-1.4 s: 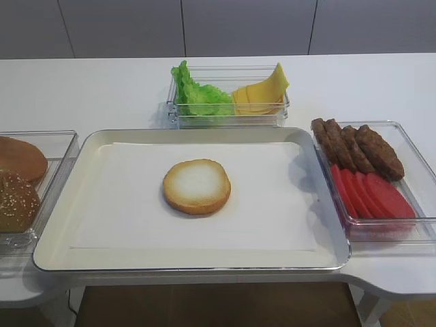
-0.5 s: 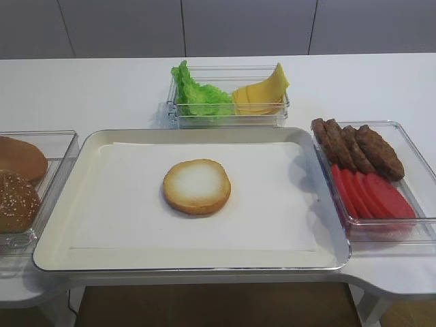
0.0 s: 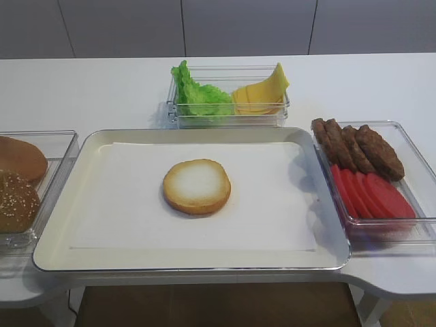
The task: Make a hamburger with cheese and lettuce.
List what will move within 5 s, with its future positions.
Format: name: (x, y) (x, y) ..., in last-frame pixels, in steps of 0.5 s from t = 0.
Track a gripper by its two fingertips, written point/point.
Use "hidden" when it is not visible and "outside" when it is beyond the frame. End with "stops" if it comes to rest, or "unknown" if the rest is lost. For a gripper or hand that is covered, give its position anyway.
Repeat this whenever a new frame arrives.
robot's right gripper: outside outside (365, 21)/(395, 37) (289, 13)/(324, 22) (208, 35)/(242, 39) (193, 51)/(223, 55) (178, 44)/(207, 48) (169, 60)/(197, 63) (172, 61)/(200, 62) (178, 62)/(205, 62) (178, 63)/(205, 63)

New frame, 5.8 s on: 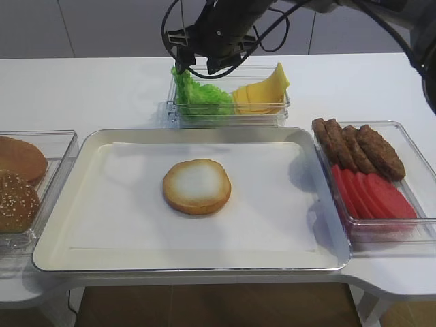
green lettuce leaf: (201, 93) (201, 93) (202, 93) (204, 94) (206, 89) (209, 80) (215, 75) (221, 70) (223, 61) (220, 50) (220, 70)
robot's right gripper: (178, 69)/(205, 69) (178, 69)/(205, 69) (184, 71)/(200, 70) (191, 74)/(197, 73) (194, 77)/(196, 77) (197, 57)/(199, 57) (209, 41)/(211, 41) (219, 38)/(221, 38) (224, 41)/(226, 41) (217, 30)/(219, 30) (233, 34)/(236, 34)

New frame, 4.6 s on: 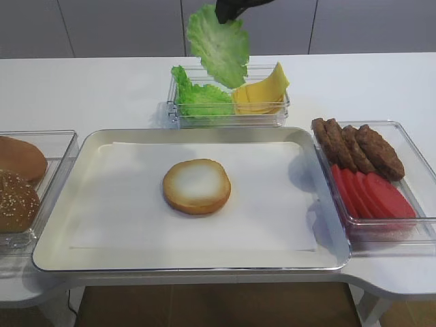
green lettuce leaf: (219, 46) (220, 79) (222, 112) (224, 129) (227, 127) (229, 121) (228, 121) (222, 128) (216, 135) (214, 136) (211, 141)
robot's right gripper: (219, 17)/(221, 17) (235, 46)/(237, 46) (226, 89)/(228, 88) (215, 114)/(217, 113) (223, 112)/(226, 112) (222, 94)/(225, 94) (226, 95)/(228, 94) (222, 106)/(224, 106) (213, 113)/(215, 112) (206, 115)/(208, 114) (203, 117)/(206, 117)

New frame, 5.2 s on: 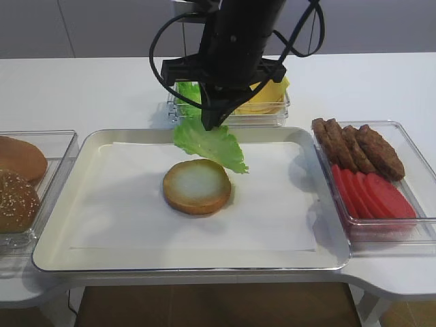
green lettuce leaf: (211, 144) (198, 152) (201, 149) (217, 136) (228, 129) (224, 142) (210, 149) (205, 162) (200, 179) (193, 189) (193, 190)
robot's right gripper: (205, 124)/(207, 124) (192, 131)/(195, 131) (191, 136)/(193, 135) (217, 100)/(220, 99) (223, 102)/(225, 102) (217, 119)/(219, 118) (198, 130)/(200, 129) (191, 145)/(193, 145) (187, 152)/(190, 152) (180, 154)/(197, 151) (172, 139)/(192, 137)

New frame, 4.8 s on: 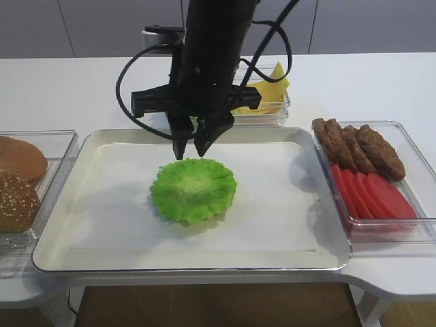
robot's right gripper: (175, 154)/(193, 152) (162, 103)/(202, 101) (187, 38)/(234, 33) (288, 39)/(339, 29) (430, 73)/outside outside outside stops

